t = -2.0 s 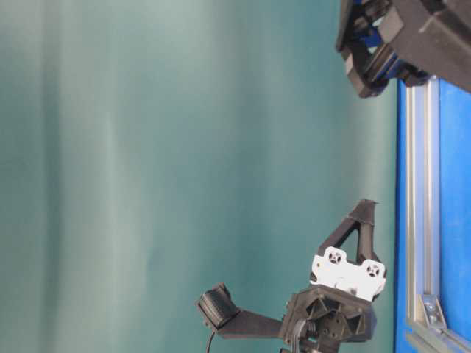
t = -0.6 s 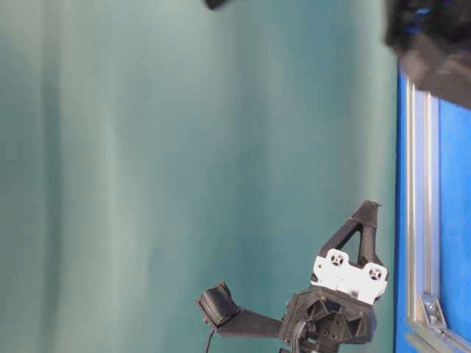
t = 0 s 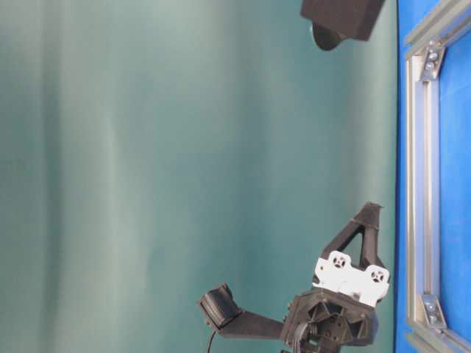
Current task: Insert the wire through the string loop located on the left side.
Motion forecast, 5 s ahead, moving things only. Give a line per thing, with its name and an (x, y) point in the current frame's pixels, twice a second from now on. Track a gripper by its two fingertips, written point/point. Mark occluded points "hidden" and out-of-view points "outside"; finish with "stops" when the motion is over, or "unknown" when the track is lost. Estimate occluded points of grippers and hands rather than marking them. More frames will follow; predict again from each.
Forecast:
robot's right gripper: outside outside outside outside outside outside outside outside (465, 174)/(464, 175) outside outside

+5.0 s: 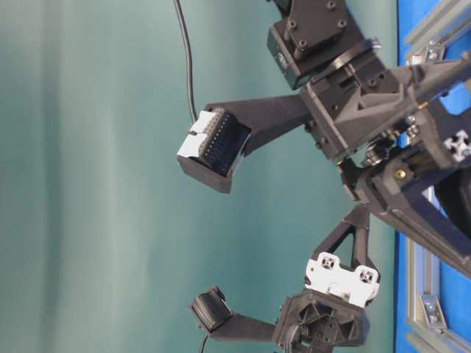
robot's left gripper: (367, 212)/(368, 211) (367, 212)/(368, 211) (367, 212)/(368, 211) (367, 213)/(368, 211) (367, 213)/(368, 211) (367, 212)/(368, 211) (368, 212)/(368, 210) (370, 223)/(371, 221) (384, 345)/(385, 345) outside outside

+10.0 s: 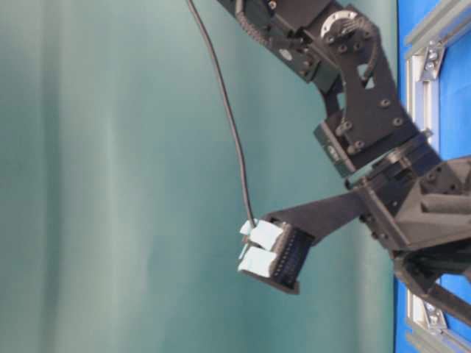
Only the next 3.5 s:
robot's right gripper: outside outside outside outside outside outside/(372, 341) outside/(330, 336) outside/(331, 336)

